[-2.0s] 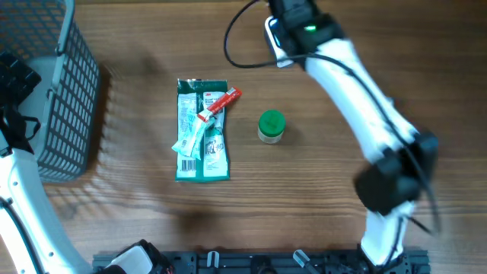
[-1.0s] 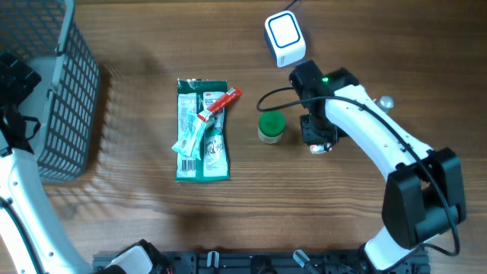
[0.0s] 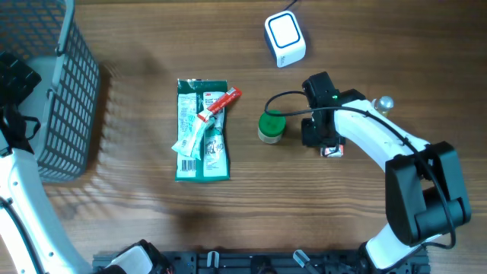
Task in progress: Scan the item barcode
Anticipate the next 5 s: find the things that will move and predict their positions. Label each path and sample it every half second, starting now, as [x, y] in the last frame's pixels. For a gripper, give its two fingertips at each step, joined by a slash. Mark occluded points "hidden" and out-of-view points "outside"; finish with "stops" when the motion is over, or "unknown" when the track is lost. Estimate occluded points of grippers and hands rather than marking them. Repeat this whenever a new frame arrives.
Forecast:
small pink-red tissue pack: [332, 143] [346, 142] [349, 142] [349, 142] [349, 142] [349, 142] hidden hidden hidden [349, 142] [349, 142]
jar with green lid: [271, 126] [271, 126] [271, 126] [272, 128] [280, 135] [284, 139] [284, 139] [284, 139] [283, 137] [281, 130] [270, 135]
robot's right gripper: [316, 141]/[322, 141] [305, 109]/[321, 108] [262, 119]/[291, 105] [259, 129]/[281, 115] [271, 138]/[298, 133] [270, 138]/[300, 135] [271, 140]/[300, 137] [272, 140]/[298, 138] [271, 141]/[298, 138] [276, 141]/[299, 140] [257, 133]/[276, 148]

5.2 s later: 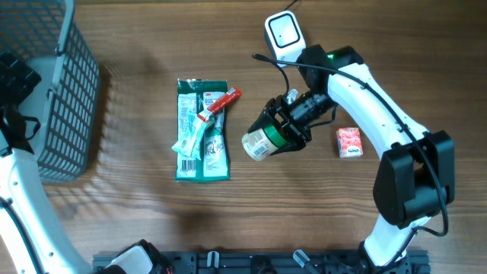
jar with green lid: [264, 141] [260, 139] [263, 134] [287, 100] [295, 35] hidden [275, 8] [316, 17] [314, 64] [312, 128] [314, 130]
robot's right gripper: [251, 133]/[269, 151] [248, 130]/[264, 151] [253, 126]/[271, 143] [278, 103]/[301, 105] [280, 40]/[305, 38] [272, 4]/[294, 1] [266, 9]/[288, 6] [277, 4]/[300, 2] [302, 94]/[326, 94] [302, 127]/[325, 128] [301, 121]/[329, 122]

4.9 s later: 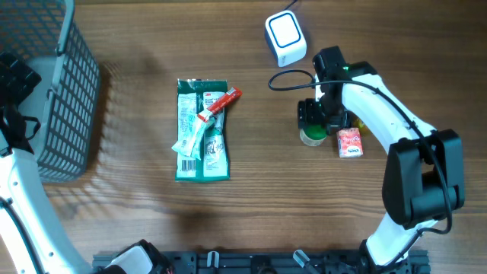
jar with green lid: [314, 130] [314, 130] [320, 129] [332, 127] [332, 127] [332, 127] [332, 127] [332, 127] hidden hidden hidden
red stick sachet: [218, 105] [218, 105] [218, 105] [218, 105] [218, 105] [218, 105] [218, 105] [220, 108] [227, 120] [234, 132] [235, 138]
robot's right gripper: [301, 125]/[329, 126] [286, 96]/[290, 96] [297, 129]/[298, 129] [297, 121]/[301, 121] [217, 82]/[239, 95] [212, 98]/[223, 109] [213, 103]/[221, 111] [218, 107]/[218, 107] [230, 93]/[230, 93] [240, 135]/[240, 134] [242, 140]/[242, 140]

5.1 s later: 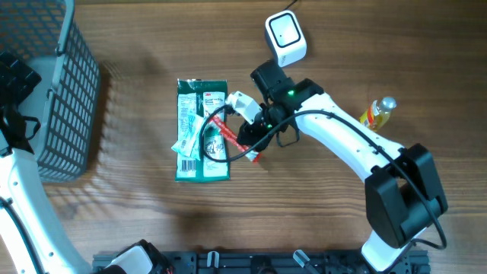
red stick sachet: [234, 139] [215, 154] [215, 152] [217, 171] stops
robot's right gripper: [239, 142]/[239, 141] [221, 156]/[221, 156] [220, 155]/[221, 155] [219, 154]/[219, 154] [216, 161]/[219, 156] [226, 171]/[235, 162] [230, 176]/[241, 169] [234, 178]/[244, 175] [232, 162]/[240, 154] [238, 163]/[242, 153] [235, 181]/[236, 168]

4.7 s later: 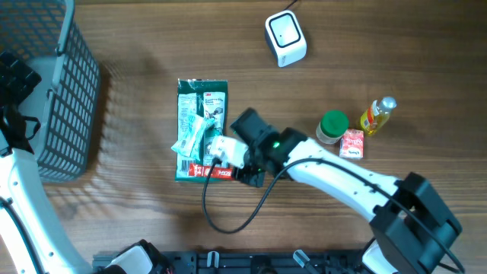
red stick sachet: [218, 173] [216, 173] [214, 173] [211, 171] [216, 153] [236, 122] [260, 91] [265, 100] [260, 125] [248, 130] [254, 77]
robot's right gripper: [234, 177]/[236, 164] [236, 180]/[238, 168] [239, 179]/[239, 173] [228, 179]/[228, 178] [234, 172]/[234, 171] [230, 157]/[230, 156] [275, 124]/[274, 123] [274, 134]/[273, 133] [273, 155]/[272, 155] [249, 158]/[249, 157] [264, 107]/[265, 107]

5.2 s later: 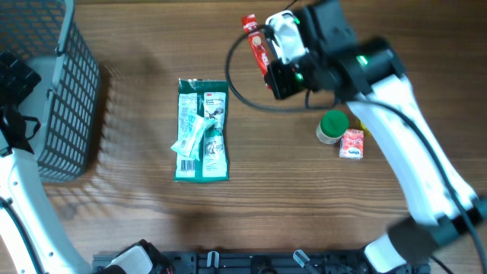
red stick sachet: [259, 51] [277, 34] [289, 36] [287, 37] [294, 51] [308, 87] [301, 98] [332, 94] [352, 108] [351, 123] [351, 126]
robot's right gripper: [268, 77]/[270, 76] [285, 55]/[286, 55] [291, 55]/[292, 54] [291, 60]/[292, 60] [298, 66]/[299, 66] [312, 108]/[313, 108] [296, 123]/[298, 123] [334, 117]/[336, 117] [361, 130]/[362, 130] [355, 128]/[368, 128] [302, 124]/[313, 124]

